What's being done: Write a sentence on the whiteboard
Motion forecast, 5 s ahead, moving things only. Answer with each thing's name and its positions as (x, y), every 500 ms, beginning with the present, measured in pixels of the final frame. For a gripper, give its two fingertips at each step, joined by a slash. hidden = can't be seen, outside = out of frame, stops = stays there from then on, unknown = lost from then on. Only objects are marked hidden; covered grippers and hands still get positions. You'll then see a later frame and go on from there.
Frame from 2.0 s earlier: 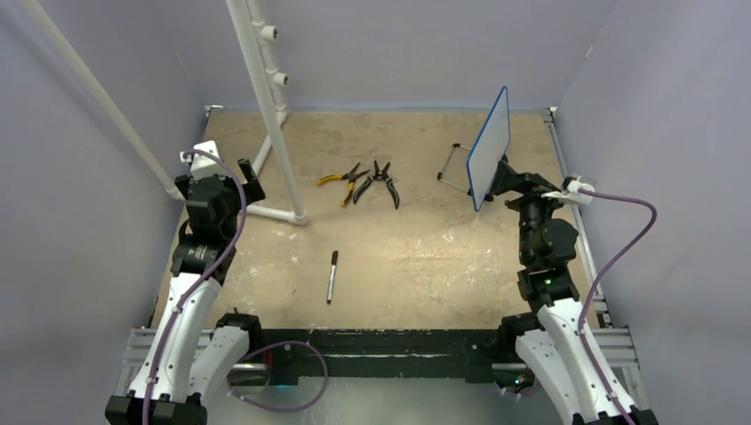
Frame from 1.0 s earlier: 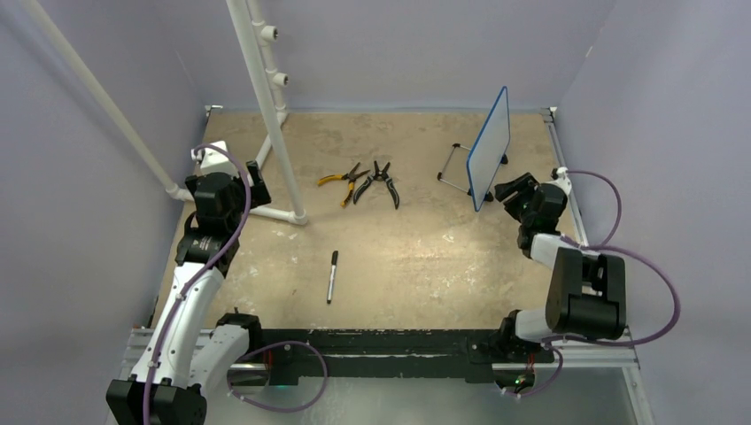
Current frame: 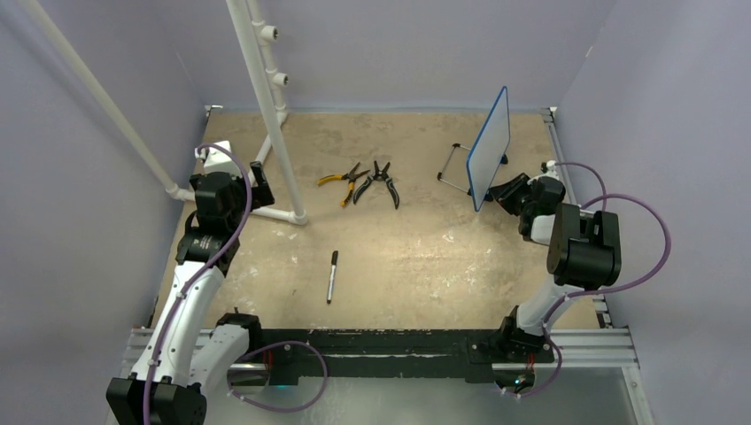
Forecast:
blue-framed whiteboard: (488, 149) (485, 152) (478, 162) (480, 164) (480, 164) (480, 164) (479, 167) (471, 174) (462, 184) stops
robot's left gripper: (227, 190)/(265, 182) (228, 190)/(267, 182) (228, 190)/(267, 182) (230, 189)/(269, 182) (231, 189)/(270, 182) (231, 189)/(270, 182) (232, 189)/(270, 182) (232, 189)/(271, 183) (246, 200)/(279, 193) (299, 247)/(324, 243) (323, 256)/(341, 257)
robot's right gripper: (491, 188)/(495, 192) (479, 191)/(482, 194) (447, 196)/(451, 198) (452, 189)/(464, 195) (440, 195)/(454, 201) (436, 198)/(448, 202) (435, 199)/(441, 201) (427, 205)/(428, 205) (415, 216)/(420, 217) (406, 230)/(422, 234) (412, 230)/(427, 233)

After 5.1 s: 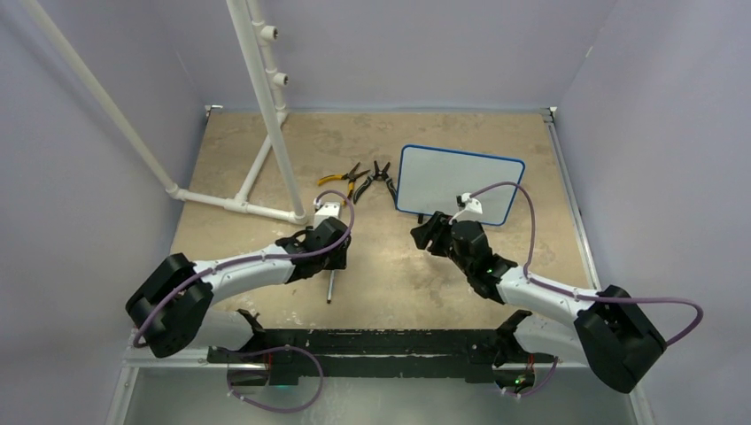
white marker pen: (332, 277) (333, 277) (343, 276) (376, 249) (381, 245) (381, 245) (380, 244) (379, 243) (378, 239) stops
black marker cap: (334, 257) (336, 257) (345, 256) (375, 228) (379, 223) (378, 223) (375, 223) (375, 221) (374, 217) stops
robot's left gripper: (325, 255)/(342, 256) (334, 254)/(340, 255) (346, 253)/(348, 253) (375, 222)/(377, 222) (379, 219)/(381, 219) (370, 223)/(387, 220) (373, 219)/(383, 217) (378, 218)/(381, 218) (375, 211)/(378, 211) (374, 208)/(377, 208) (377, 204)/(379, 204)
robot's right gripper: (412, 230)/(427, 233) (412, 229)/(427, 232) (404, 227)/(420, 226) (388, 244)/(398, 239) (369, 253)/(376, 248) (373, 248)/(373, 248) (373, 248)/(373, 248) (374, 250)/(374, 250) (372, 246)/(372, 246) stops

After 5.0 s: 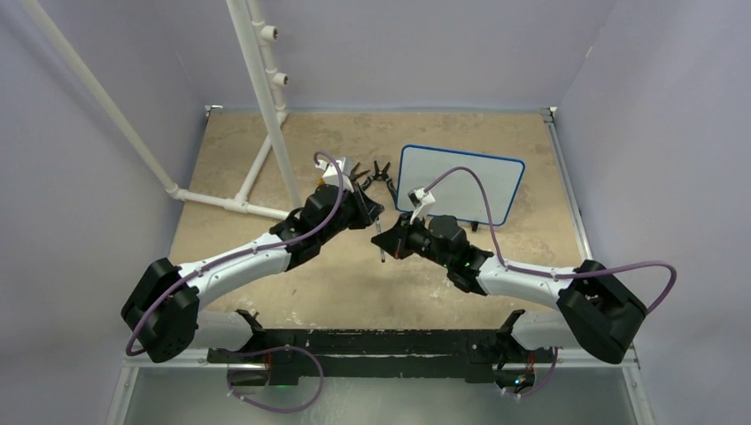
white marker pen: (379, 235) (379, 234) (379, 233) (380, 232) (380, 231) (377, 247) (379, 274) (392, 258) (406, 246) stops
black marker cap: (375, 211) (376, 210) (377, 209) (377, 208) (376, 206) (366, 187) (354, 164) (368, 188) (357, 228) (356, 248) (354, 250)
robot's left gripper: (377, 204)/(379, 204) (377, 204)/(380, 204) (377, 202)/(380, 202) (376, 202)/(379, 201) (376, 199)/(379, 198) (369, 183)/(372, 182) (350, 148)/(353, 148) (364, 174)/(368, 175) (360, 223)/(363, 224) (355, 244)/(366, 246) (358, 218)/(380, 225)
robot's right gripper: (372, 241)/(372, 241) (373, 241)/(373, 241) (372, 240)/(372, 240) (372, 239)/(372, 239) (372, 237)/(372, 237) (368, 248)/(368, 248) (371, 282)/(371, 282) (386, 263)/(386, 263) (402, 247)/(402, 247) stops

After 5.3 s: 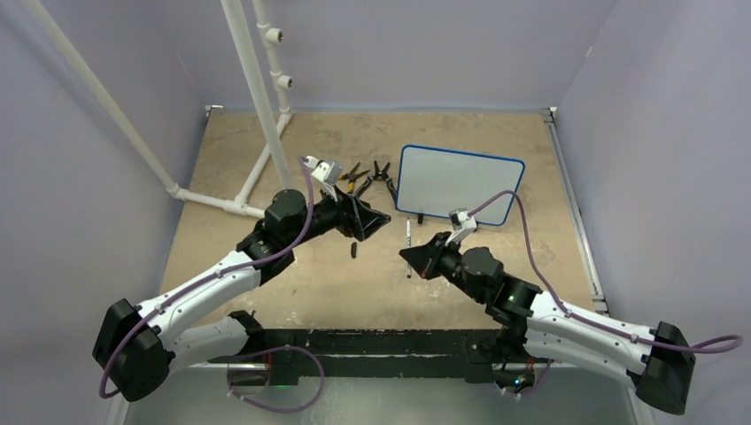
white marker pen: (408, 248) (402, 242) (399, 240) (398, 236) (399, 206) (396, 196) (394, 190) (393, 188) (393, 188) (407, 189) (428, 185)
robot's left gripper: (372, 205)/(389, 216) (390, 218)/(404, 227) (391, 219)/(404, 223) (405, 222)/(406, 223) (401, 193)/(402, 192) (398, 179)/(399, 178) (395, 174)/(396, 173) (395, 173)/(395, 172) (395, 173)/(396, 172) (394, 181)/(401, 173) (370, 170)/(389, 174)
robot's right gripper: (403, 250)/(403, 250) (396, 243)/(396, 243) (393, 243)/(393, 243) (392, 239)/(394, 238) (396, 212)/(412, 207) (394, 207)/(405, 206) (393, 199)/(400, 198) (395, 196)/(400, 195) (398, 194)/(399, 194) (407, 192)/(407, 192) (436, 188)/(437, 188)

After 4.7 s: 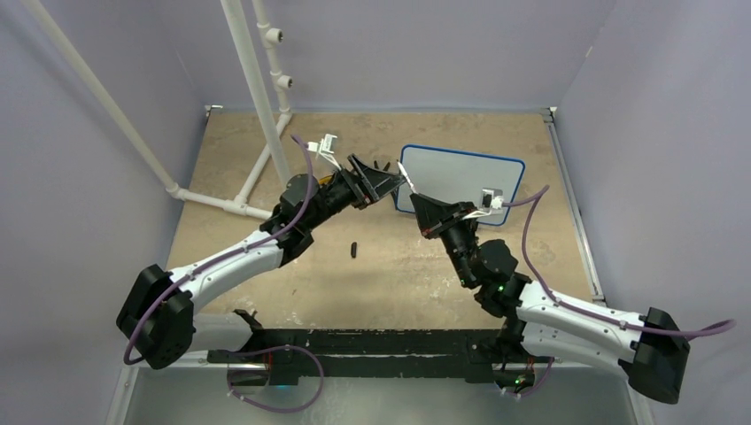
white marker pen: (414, 190) (435, 182) (455, 175) (454, 180) (453, 184) (450, 187) (444, 189) stops
robot's left gripper: (391, 183)/(404, 177) (373, 175)/(393, 183) (388, 172)/(408, 188) (391, 178)/(408, 192) (401, 180)/(410, 190) (397, 205)/(403, 211) (392, 182)/(403, 191) (403, 177)/(405, 179) (403, 183)/(404, 184) (399, 191)/(405, 198) (403, 188)/(411, 196)
robot's right gripper: (415, 193)/(416, 193) (449, 181)/(450, 181) (457, 178)/(457, 178) (460, 187)/(461, 187) (455, 190)/(456, 190) (452, 191)/(453, 191) (445, 194)/(446, 194) stops

